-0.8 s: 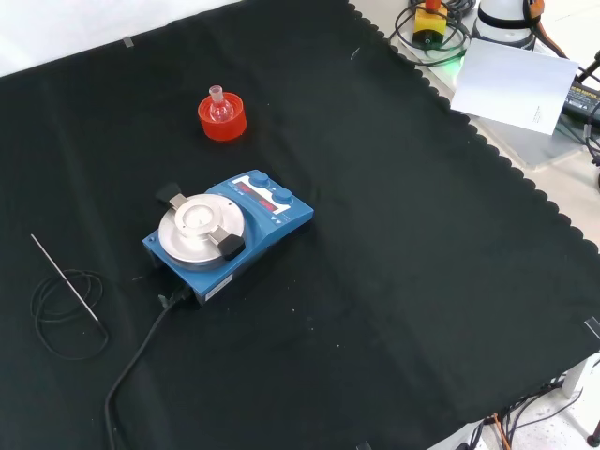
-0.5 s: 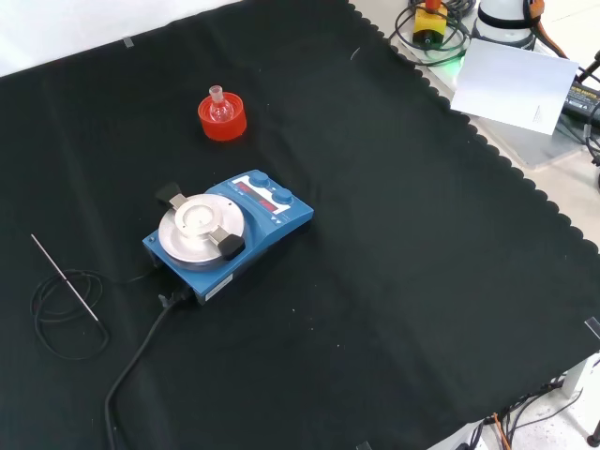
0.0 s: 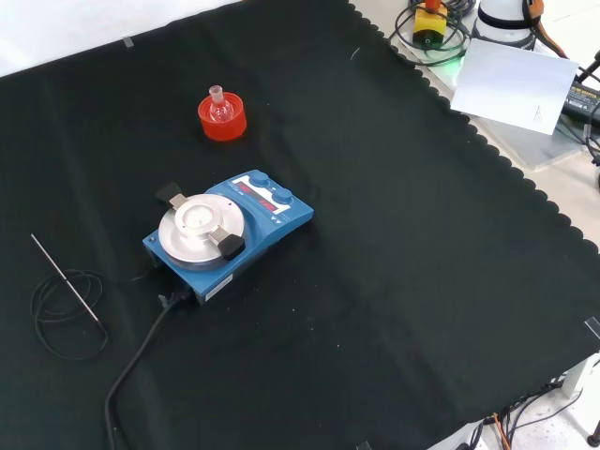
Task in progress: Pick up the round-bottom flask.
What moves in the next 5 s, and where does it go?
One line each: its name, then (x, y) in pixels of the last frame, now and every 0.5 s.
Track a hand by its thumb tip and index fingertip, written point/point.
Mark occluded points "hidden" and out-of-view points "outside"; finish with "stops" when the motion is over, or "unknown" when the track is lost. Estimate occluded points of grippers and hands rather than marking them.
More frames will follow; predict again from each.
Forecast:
white five-fingered robot hand: outside outside outside outside (224, 20)/(188, 16) (225, 42)/(190, 40) (224, 68)/(190, 64) (225, 81)/(191, 75) (228, 87)/(193, 80) (230, 95)/(196, 88) (228, 99)/(197, 93)

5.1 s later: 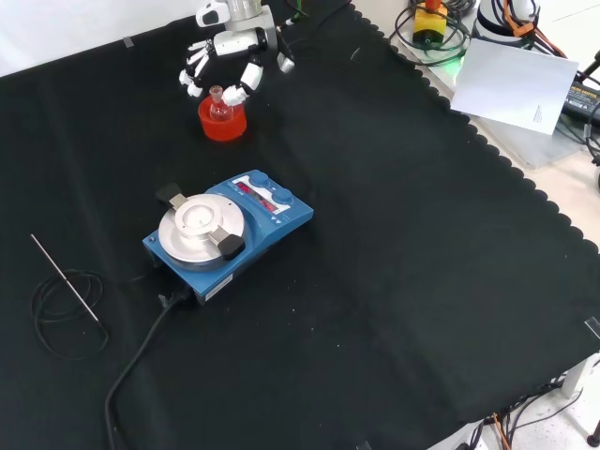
white five-fingered robot hand: (228, 99)/(197, 94) (228, 99)/(204, 93) (223, 97)/(212, 91) (225, 97)/(207, 91) (235, 107)/(203, 100) (240, 115)/(203, 109) (238, 118)/(207, 114) (236, 119)/(209, 114) (235, 120)/(211, 115) (232, 115)/(211, 111) (230, 100)/(208, 94)

